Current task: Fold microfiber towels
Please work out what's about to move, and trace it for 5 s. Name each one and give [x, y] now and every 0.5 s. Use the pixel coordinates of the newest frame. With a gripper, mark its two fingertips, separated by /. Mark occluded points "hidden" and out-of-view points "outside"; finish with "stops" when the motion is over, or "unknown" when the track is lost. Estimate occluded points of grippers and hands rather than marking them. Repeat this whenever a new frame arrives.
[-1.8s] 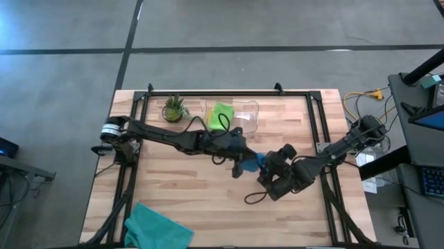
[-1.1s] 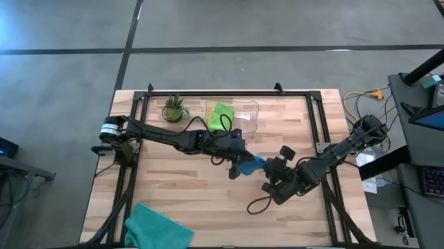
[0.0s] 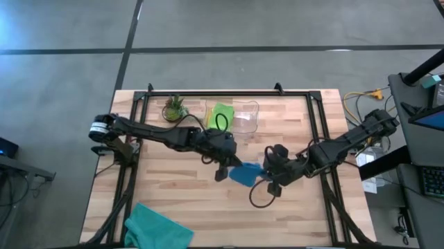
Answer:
blue microfiber towel: [246, 174] [246, 192] [243, 204] [242, 188] [241, 180] [241, 180] [241, 180] [239, 178] [235, 170] [232, 164] [232, 164]
robot's left gripper: [242, 164]/[242, 164] [232, 194]/[232, 194] [233, 188]/[233, 188] [236, 175]/[236, 175] [225, 164]/[225, 164] [220, 174]/[220, 174] [243, 173]/[243, 173] [240, 165]/[240, 165] [233, 158]/[233, 158] [222, 146]/[222, 146] [216, 136]/[216, 136]
robot's right gripper: [261, 173]/[261, 173] [258, 203]/[258, 203] [259, 202]/[259, 202] [254, 186]/[254, 185] [252, 169]/[255, 163] [252, 187]/[255, 182] [253, 190]/[257, 186] [251, 191]/[255, 187] [253, 189]/[257, 184] [253, 187]/[257, 183] [245, 185]/[248, 179]

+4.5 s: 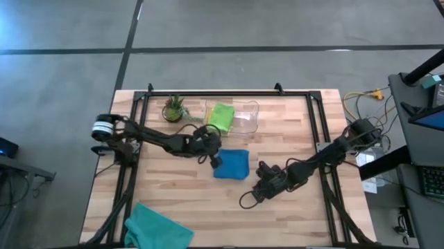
blue microfiber towel: [232, 164] [232, 164] [232, 164] [232, 164] [232, 164] [234, 164] [237, 165] [239, 165] stops
robot's left gripper: [221, 145]/[221, 145] [215, 135]/[215, 135] [180, 109]/[180, 109] [185, 134]/[185, 134] [212, 149]/[212, 149] [220, 160]/[221, 160] [226, 160]/[228, 162] [226, 157]/[226, 157] [223, 154]/[223, 154] [223, 158]/[223, 158] [223, 158]/[223, 158]
robot's right gripper: [253, 187]/[257, 183] [243, 184]/[246, 179] [228, 161]/[231, 154] [250, 153]/[252, 147] [246, 155]/[248, 150] [239, 154]/[242, 149] [244, 154]/[246, 148] [250, 154]/[252, 148] [257, 176]/[256, 169] [252, 180]/[250, 173] [250, 183]/[248, 178]

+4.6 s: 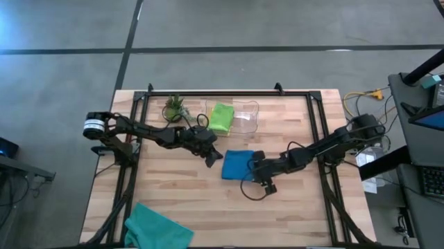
blue microfiber towel: [239, 165] [242, 168] [244, 170] [247, 173] [246, 173] [244, 174] [245, 168] [244, 156] [242, 150] [241, 147] [240, 140]
robot's left gripper: [223, 158]/[223, 158] [223, 158]/[223, 158] [223, 158]/[223, 158] [227, 156]/[227, 156] [228, 159]/[228, 159] [227, 166]/[227, 166] [234, 156]/[234, 156] [236, 141]/[237, 147] [240, 135]/[242, 144] [240, 132]/[245, 140] [233, 134]/[238, 141]
robot's right gripper: [252, 181]/[249, 174] [249, 183]/[248, 179] [251, 174]/[251, 174] [249, 164]/[249, 164] [249, 172]/[249, 172] [249, 176]/[249, 176] [246, 157]/[246, 157] [247, 141]/[247, 141] [246, 135]/[246, 135] [246, 130]/[246, 130] [245, 126]/[245, 126]

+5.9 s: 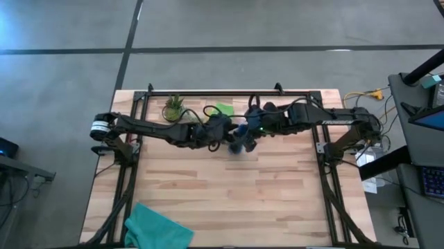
blue microfiber towel: [240, 138] [246, 138] [253, 138] [256, 141] [259, 146] [246, 160] [243, 165] [241, 169] [240, 167] [238, 155] [236, 176]
robot's left gripper: [239, 125]/[245, 131] [238, 125]/[245, 130] [235, 129]/[242, 134] [235, 135]/[241, 141] [231, 147]/[231, 147] [214, 160]/[214, 160] [208, 152]/[208, 152] [208, 177]/[208, 177] [208, 163]/[208, 163] [207, 155]/[207, 155] [210, 183]/[210, 185]
robot's right gripper: [246, 126]/[246, 126] [248, 133]/[248, 133] [255, 128]/[255, 128] [261, 129]/[261, 129] [267, 137]/[267, 137] [275, 155]/[275, 155] [269, 149]/[269, 149] [269, 168]/[269, 168] [264, 158]/[264, 158] [265, 158]/[265, 158] [262, 191]/[262, 190]

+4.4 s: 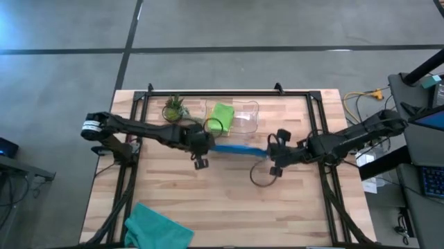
blue microfiber towel: [238, 151] [236, 172] [236, 182] [236, 183] [233, 182] stops
robot's left gripper: [207, 149]/[207, 149] [209, 181]/[208, 182] [205, 185]/[204, 191] [210, 174]/[209, 180] [203, 173]/[204, 178] [201, 170]/[201, 175] [199, 175]/[202, 176] [202, 178]/[205, 178] [203, 175]/[206, 176] [211, 165]/[213, 168] [204, 167]/[205, 172]
robot's right gripper: [264, 152]/[264, 152] [263, 185]/[263, 185] [262, 193]/[261, 188] [260, 186]/[261, 183] [261, 194]/[261, 193] [245, 187]/[245, 185] [232, 176]/[232, 174] [244, 175]/[244, 173] [241, 178]/[241, 176] [242, 170]/[243, 166] [249, 165]/[250, 161]

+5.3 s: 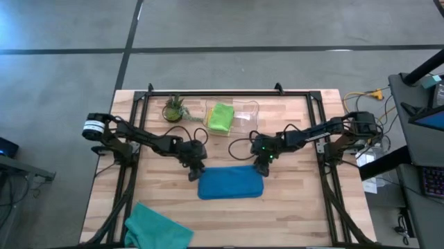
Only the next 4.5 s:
blue microfiber towel: [230, 182] [230, 184] [229, 175] [228, 168] [228, 170] stops
robot's left gripper: [203, 169]/[204, 173] [200, 175]/[200, 175] [198, 163]/[198, 163] [201, 156]/[201, 156] [198, 169]/[198, 169] [200, 175]/[200, 175] [200, 173]/[200, 177] [196, 168]/[197, 171] stops
robot's right gripper: [253, 167]/[254, 164] [255, 170]/[255, 169] [252, 159]/[252, 159] [252, 159]/[252, 159] [256, 167]/[256, 167] [256, 172]/[256, 172] [255, 178]/[255, 176] [235, 175]/[236, 172] [224, 176]/[225, 174] [224, 175]/[225, 173]

